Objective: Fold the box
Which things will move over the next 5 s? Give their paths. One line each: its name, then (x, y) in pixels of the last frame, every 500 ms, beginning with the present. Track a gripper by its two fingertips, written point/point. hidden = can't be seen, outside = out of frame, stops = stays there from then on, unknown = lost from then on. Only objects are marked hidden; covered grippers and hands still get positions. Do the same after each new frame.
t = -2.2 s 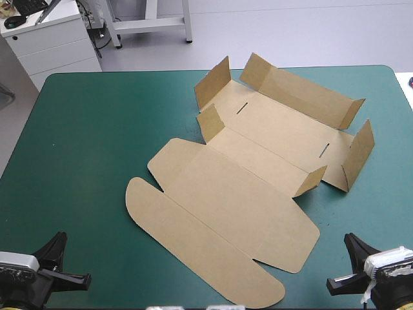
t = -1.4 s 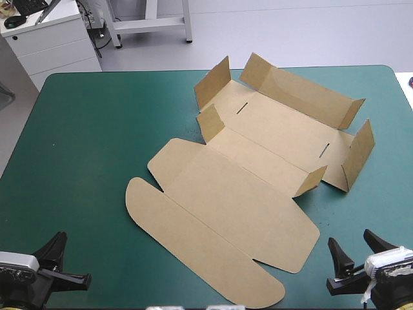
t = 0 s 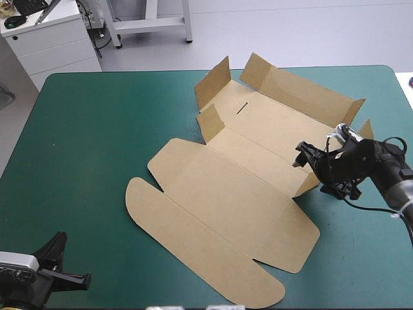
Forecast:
brown cardboard box: (252, 180) (254, 182) (254, 186) (241, 197) (236, 199) (232, 202) stops
left gripper: (60, 232)/(65, 233) (60, 232)/(65, 233) (60, 232)/(65, 233) (60, 232)/(65, 233) (60, 232)/(65, 233) (60, 232)/(65, 233) (60, 232)/(65, 233) (60, 232)/(65, 233) (61, 232)/(67, 232) (69, 225)/(81, 226) (77, 219)/(95, 219)
right gripper: (295, 165)/(318, 177) (302, 179)/(315, 185) (307, 190)/(311, 191) (301, 183)/(304, 183) (275, 166)/(278, 165) (250, 148)/(251, 147) (232, 138)/(233, 132) (230, 135)/(232, 121) (241, 120)/(249, 104) (269, 151)/(280, 138) (296, 181)/(310, 173)

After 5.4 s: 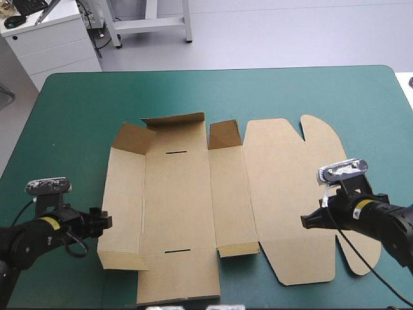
brown cardboard box: (229, 203) (229, 203) (229, 203) (229, 203) (230, 203) (229, 204) (226, 206) (223, 208) (223, 212) (224, 218) (224, 219)
left gripper: (84, 214)/(106, 214) (93, 218)/(110, 217) (104, 221)/(118, 219) (114, 223)/(128, 219) (123, 222)/(131, 219) (133, 205)/(135, 204) (145, 175)/(147, 175) (157, 145)/(159, 146) (173, 133)/(174, 131) (186, 146)/(188, 142) (187, 148)/(190, 144)
right gripper: (319, 207)/(336, 201) (331, 226)/(352, 222) (338, 237)/(359, 234) (339, 241)/(360, 237) (339, 242)/(361, 238) (338, 244)/(358, 241) (336, 250)/(352, 246) (333, 255)/(346, 252) (335, 255)/(343, 253) (343, 250)/(347, 249) (327, 246)/(330, 245)

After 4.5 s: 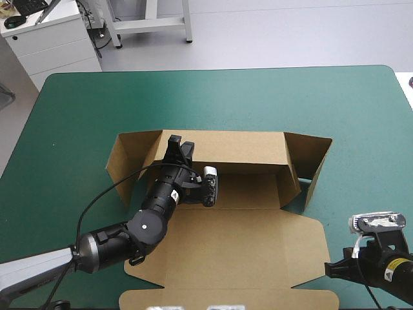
right gripper: (344, 250)/(348, 249) (325, 246)/(329, 244) (321, 205)/(325, 202) (312, 140)/(316, 139) (304, 115)/(308, 115) (307, 125)/(310, 125) (309, 143)/(312, 144) (301, 165)/(303, 166) (288, 184)/(289, 187) (267, 177)/(268, 181) (257, 145)/(258, 149)

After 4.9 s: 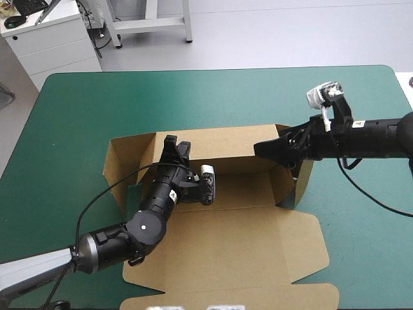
right gripper: (254, 147)/(256, 152) (278, 129)/(280, 132) (302, 111)/(305, 112) (305, 107)/(308, 107) (302, 125)/(305, 126) (302, 146)/(306, 147) (299, 167)/(302, 169) (290, 175)/(292, 178) (277, 183)/(280, 186) (264, 191)/(267, 194) (261, 191)/(267, 185)

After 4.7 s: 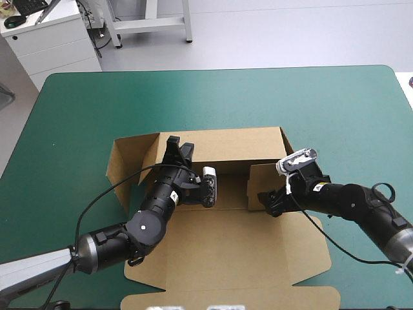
brown cardboard box: (221, 219) (217, 220) (214, 221) (224, 215) (226, 202) (226, 195) (227, 192) (229, 193) (232, 195) (232, 199) (232, 204)
left gripper: (187, 148)/(189, 144) (185, 147)/(187, 143) (187, 148)/(190, 144) (195, 157)/(197, 140) (206, 164)/(208, 151) (187, 170)/(185, 143) (160, 170)/(156, 138) (121, 158)/(119, 136) (81, 147)/(83, 134) (70, 142)/(72, 133) (69, 141)/(72, 132)
right gripper: (258, 195)/(262, 197) (263, 188)/(270, 176) (265, 184)/(272, 174) (270, 167)/(276, 160) (276, 144)/(281, 140) (277, 136)/(281, 133) (278, 131)/(282, 128) (281, 128)/(285, 126) (284, 126)/(288, 124) (281, 130)/(286, 129) (275, 137)/(281, 137)

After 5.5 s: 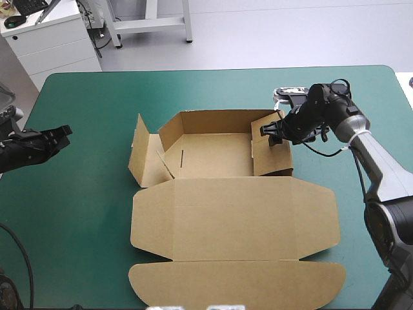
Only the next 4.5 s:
brown cardboard box: (232, 210) (232, 211) (232, 211) (232, 211) (232, 210) (238, 203) (240, 186) (233, 180) stops
left gripper: (68, 139)/(71, 131) (67, 141)/(70, 132) (66, 141)/(69, 131) (65, 141)/(68, 131) (65, 141)/(68, 130) (63, 143)/(68, 132) (63, 147)/(69, 136) (69, 148)/(71, 142) (96, 148)/(96, 143) (141, 142)/(141, 139)
right gripper: (270, 145)/(276, 145) (270, 124)/(275, 123) (273, 129)/(277, 128) (268, 147)/(272, 146) (272, 154)/(290, 152) (284, 145)/(293, 144) (297, 126)/(302, 125) (296, 121)/(300, 120) (291, 121)/(295, 120) (287, 119)/(291, 118)

